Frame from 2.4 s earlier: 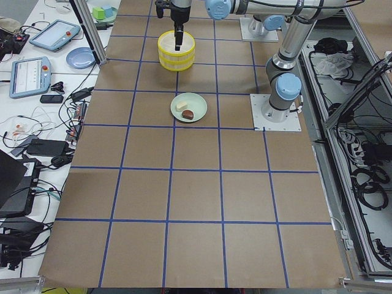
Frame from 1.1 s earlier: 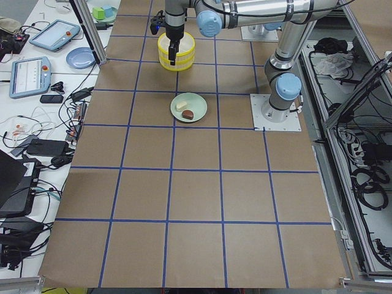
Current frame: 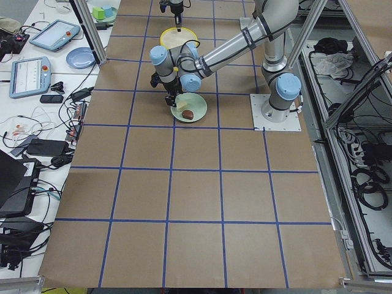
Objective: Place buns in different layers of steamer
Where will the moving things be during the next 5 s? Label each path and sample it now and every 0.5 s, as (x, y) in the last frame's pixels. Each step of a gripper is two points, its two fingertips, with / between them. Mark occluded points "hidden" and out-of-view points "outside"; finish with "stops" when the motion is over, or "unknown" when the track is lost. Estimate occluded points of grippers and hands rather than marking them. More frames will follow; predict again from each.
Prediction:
white bun: (181, 106) (178, 94) (175, 83) (172, 73) hidden hidden hidden hidden hidden hidden hidden
yellow steamer layer: (178, 42) (180, 31) (183, 19) (184, 10) (184, 11) (184, 11) (184, 12) (183, 19) (180, 33) (179, 41) (178, 45)
left gripper: (175, 108)/(171, 102) (173, 96)/(170, 91) (172, 85)/(169, 80) (171, 74)/(169, 70) (171, 67)/(169, 62) (172, 59)/(170, 54) (172, 53)/(170, 49) (169, 59)/(167, 55) (167, 85)/(164, 81) (174, 107)/(170, 102) (178, 116)/(174, 111)
right gripper: (179, 32)/(179, 29) outside outside outside outside outside outside (181, 10)/(181, 7) (178, 22)/(178, 20) (178, 29)/(178, 27) (178, 33)/(178, 31)

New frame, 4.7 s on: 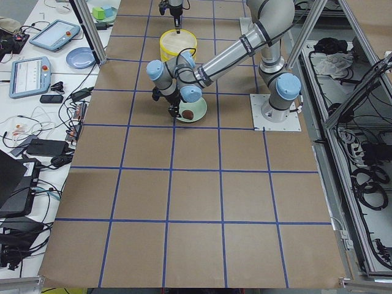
brown bun: (188, 115) (186, 111) (183, 107) (181, 99) (177, 73) (174, 47) hidden hidden hidden hidden (173, 48)
left gripper: (177, 118)/(173, 113) (179, 114)/(175, 109) (181, 110)/(177, 105) (182, 102)/(178, 97) (177, 76)/(174, 71) (173, 50)/(171, 45) (172, 47)/(170, 43) (172, 49)/(170, 45) (171, 53)/(169, 49) (169, 58)/(168, 53) (171, 60)/(169, 55)

